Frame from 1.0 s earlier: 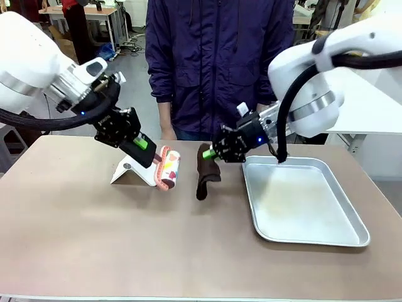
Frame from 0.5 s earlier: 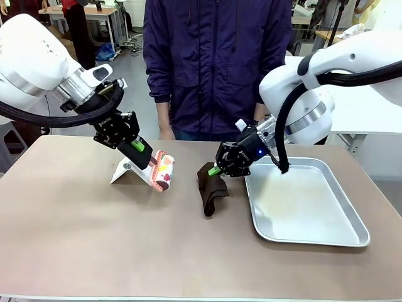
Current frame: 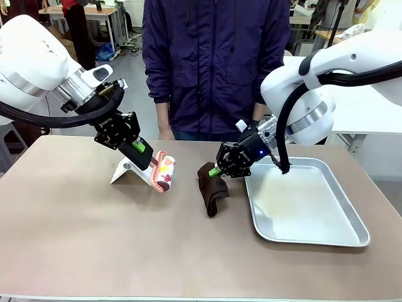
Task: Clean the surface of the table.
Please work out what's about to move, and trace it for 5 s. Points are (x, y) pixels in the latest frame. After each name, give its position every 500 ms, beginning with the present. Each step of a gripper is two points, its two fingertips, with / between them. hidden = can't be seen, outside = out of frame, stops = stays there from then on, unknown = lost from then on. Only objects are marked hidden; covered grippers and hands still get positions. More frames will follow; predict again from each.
pink lint roller with black handle: (150, 164) (148, 158) (144, 157) (142, 157) stops
robot's left gripper: (143, 151)/(138, 154) (142, 147)/(137, 149) (137, 142)/(131, 144) (139, 145)/(133, 147) (145, 141)/(123, 148) (143, 144)/(123, 150) (142, 138)/(117, 146) (127, 125)/(104, 138) (86, 124)/(73, 146) (38, 120)/(47, 146) (37, 120)/(51, 145)
robot's right gripper: (212, 178)/(210, 176) (214, 180)/(211, 178) (211, 178)/(209, 176) (210, 177)/(208, 175) (213, 180)/(205, 172) (215, 182)/(204, 172) (219, 183)/(201, 167) (224, 180)/(206, 164) (248, 181)/(235, 160) (287, 183)/(287, 152) (292, 180)/(294, 149)

